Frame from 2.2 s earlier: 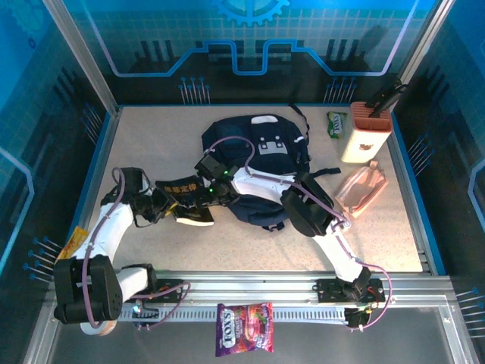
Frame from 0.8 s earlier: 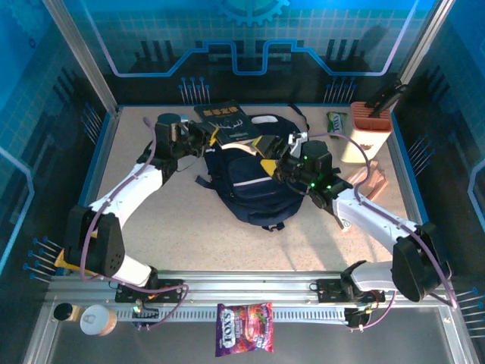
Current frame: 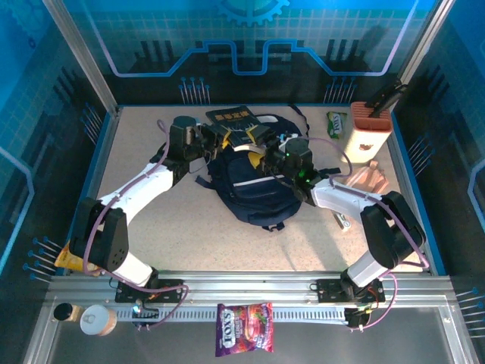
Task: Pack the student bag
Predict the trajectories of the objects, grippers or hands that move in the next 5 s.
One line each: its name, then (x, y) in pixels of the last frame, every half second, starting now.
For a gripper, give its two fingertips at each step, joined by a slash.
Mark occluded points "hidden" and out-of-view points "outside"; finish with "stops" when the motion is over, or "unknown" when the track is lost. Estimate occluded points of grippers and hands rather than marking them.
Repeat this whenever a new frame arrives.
black book with gold lettering: (236, 127) (237, 131) (246, 134) (284, 137) (326, 156) (337, 173) (339, 174) (333, 177) (315, 174) (290, 167) (265, 160)
robot's left gripper: (229, 135)/(229, 132) (228, 138)/(229, 135) (227, 151)/(231, 140) (228, 151)/(246, 144) (252, 174)/(274, 187) (260, 183)/(271, 197) (268, 183)/(269, 184) (266, 156)/(267, 157) (271, 138)/(271, 138) stops
robot's right gripper: (249, 132)/(250, 153) (251, 135)/(250, 147) (251, 146)/(251, 148) (292, 143)/(293, 146) (333, 169)/(335, 172) (338, 180)/(339, 183) (339, 181)/(341, 183) (339, 185)/(341, 188) (311, 179)/(312, 182) (287, 166)/(289, 168) (275, 161)/(276, 163)

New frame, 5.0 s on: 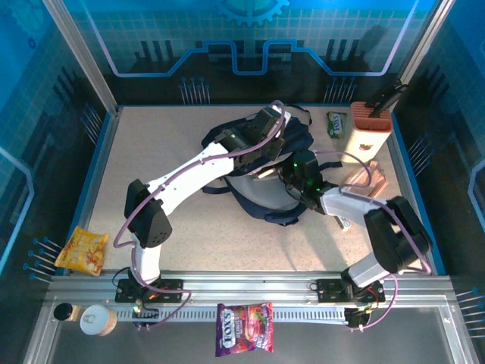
navy blue backpack: (260, 165) (260, 165) (260, 166) (259, 166) (259, 166) (259, 166) (259, 166) (254, 164) (240, 160) (227, 155) (227, 158)
robot's left gripper: (273, 138)/(273, 138) (269, 135)/(270, 135) (267, 147)/(274, 150) (234, 155)/(259, 157) (189, 167)/(207, 155) (205, 169)/(215, 161) (212, 167)/(217, 161) (211, 167)/(218, 159) (213, 163)/(213, 163) (191, 176)/(191, 175) (191, 178)/(192, 178)
robot's right gripper: (275, 161)/(277, 164) (268, 159)/(277, 175) (301, 175)/(313, 191) (302, 174)/(325, 188) (296, 174)/(318, 187) (289, 176)/(310, 188) (274, 184)/(294, 195) (270, 185)/(290, 196) (265, 177)/(283, 187) (246, 154)/(264, 159) (253, 153)/(275, 154)

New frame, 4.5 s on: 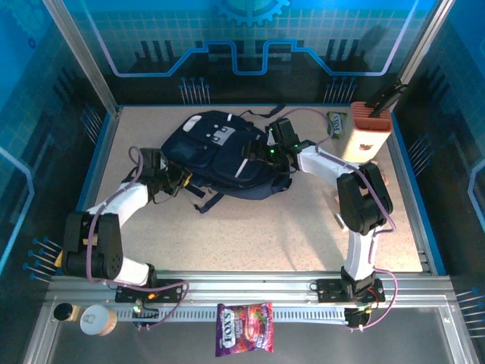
robot's left gripper: (191, 176)/(191, 176) (191, 178)/(192, 178) (193, 182)/(193, 181) (193, 183)/(193, 183) (194, 182)/(194, 182) (194, 181)/(194, 180) (196, 182)/(196, 182) (196, 183)/(196, 182) (195, 183)/(195, 182) (194, 181)/(194, 181) (179, 171)/(188, 159)
robot's right gripper: (246, 153)/(264, 159) (253, 154)/(274, 155) (222, 206)/(237, 202) (207, 201)/(216, 201) (212, 195)/(220, 195) (215, 193)/(219, 192) (231, 197)/(232, 197) (244, 202)/(247, 201) (247, 202)/(247, 202) (267, 204)/(267, 204) (229, 208)/(230, 208)

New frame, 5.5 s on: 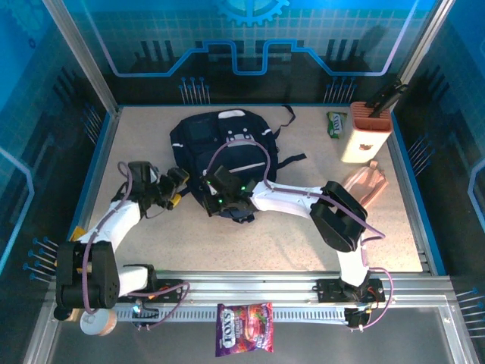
navy blue backpack: (225, 161) (225, 161) (225, 161) (229, 160) (234, 160) stops
robot's left gripper: (180, 195)/(188, 177) (190, 199)/(194, 187) (198, 193)/(198, 192) (197, 191)/(197, 190) (199, 185)/(200, 184) (181, 178)/(189, 167) (182, 196)/(191, 181) (198, 205)/(205, 191) (203, 202)/(207, 196) (204, 198)/(205, 197) (202, 193)/(203, 192)
robot's right gripper: (208, 205)/(208, 205) (207, 206)/(207, 206) (214, 206)/(214, 206) (255, 203)/(255, 203) (265, 196)/(266, 196) (235, 200)/(235, 200) (215, 201)/(215, 201) (215, 205)/(215, 205) (219, 209)/(219, 209) (242, 210)/(243, 210) (265, 200)/(265, 200)

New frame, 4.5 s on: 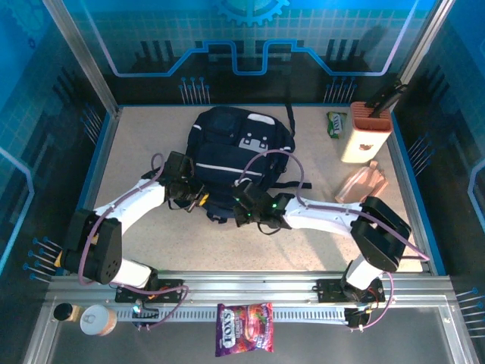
navy blue backpack: (237, 159) (236, 158) (236, 157) (235, 158) (234, 162) (234, 162) (234, 162) (234, 161) (232, 159) (229, 162) (228, 163)
robot's left gripper: (204, 198)/(205, 198) (203, 193)/(203, 192) (199, 190)/(200, 189) (199, 191)/(200, 190) (192, 200)/(206, 191) (214, 173)/(236, 182) (228, 173)/(238, 193) (230, 176)/(235, 193) (235, 174)/(236, 177) (231, 175)/(232, 176) (230, 175)/(231, 177)
robot's right gripper: (240, 211)/(240, 210) (264, 201)/(264, 201) (279, 187)/(279, 187) (283, 175)/(284, 175) (279, 170)/(295, 170) (281, 173)/(304, 177) (290, 171)/(313, 177) (291, 170)/(314, 177) (284, 171)/(305, 178) (262, 149)/(274, 154) (253, 149)/(265, 152)

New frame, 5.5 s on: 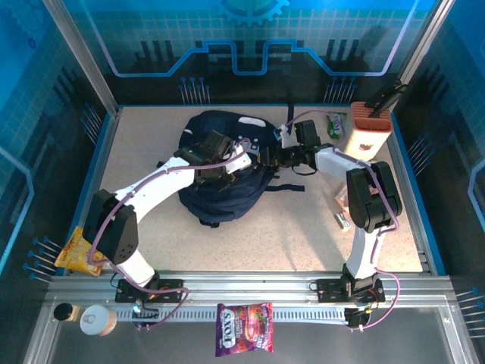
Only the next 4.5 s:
robot's right gripper: (258, 159)/(266, 161) (258, 163)/(267, 163) (263, 168)/(267, 168) (265, 170)/(268, 170) (266, 169)/(268, 169) (270, 170)/(270, 170) (266, 171)/(268, 171) (265, 169)/(270, 168) (263, 169)/(265, 169) (265, 172)/(265, 172)

